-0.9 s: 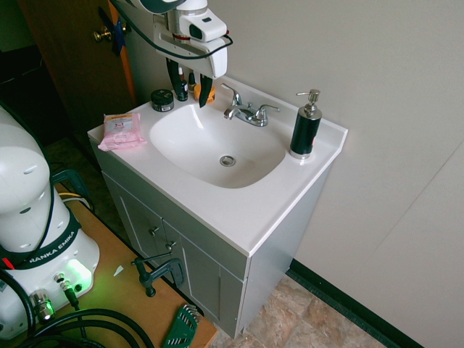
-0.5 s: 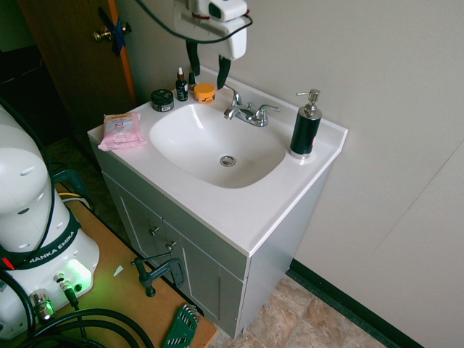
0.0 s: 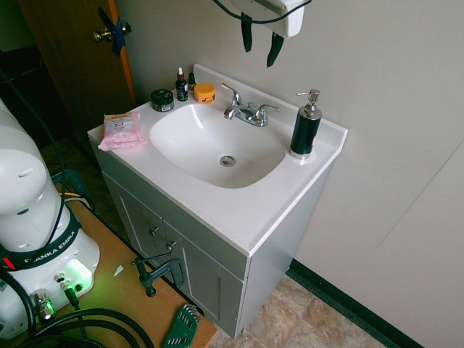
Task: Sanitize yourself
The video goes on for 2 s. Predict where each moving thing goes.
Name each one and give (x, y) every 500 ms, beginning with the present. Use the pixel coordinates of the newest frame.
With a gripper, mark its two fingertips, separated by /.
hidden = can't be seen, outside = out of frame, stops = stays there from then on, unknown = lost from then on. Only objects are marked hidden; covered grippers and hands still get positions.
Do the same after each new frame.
robot gripper: (247, 51)/(268, 67) (288, 67)/(299, 78) (304, 79)/(308, 83) (312, 89)/(314, 90) (312, 96)/(314, 96)

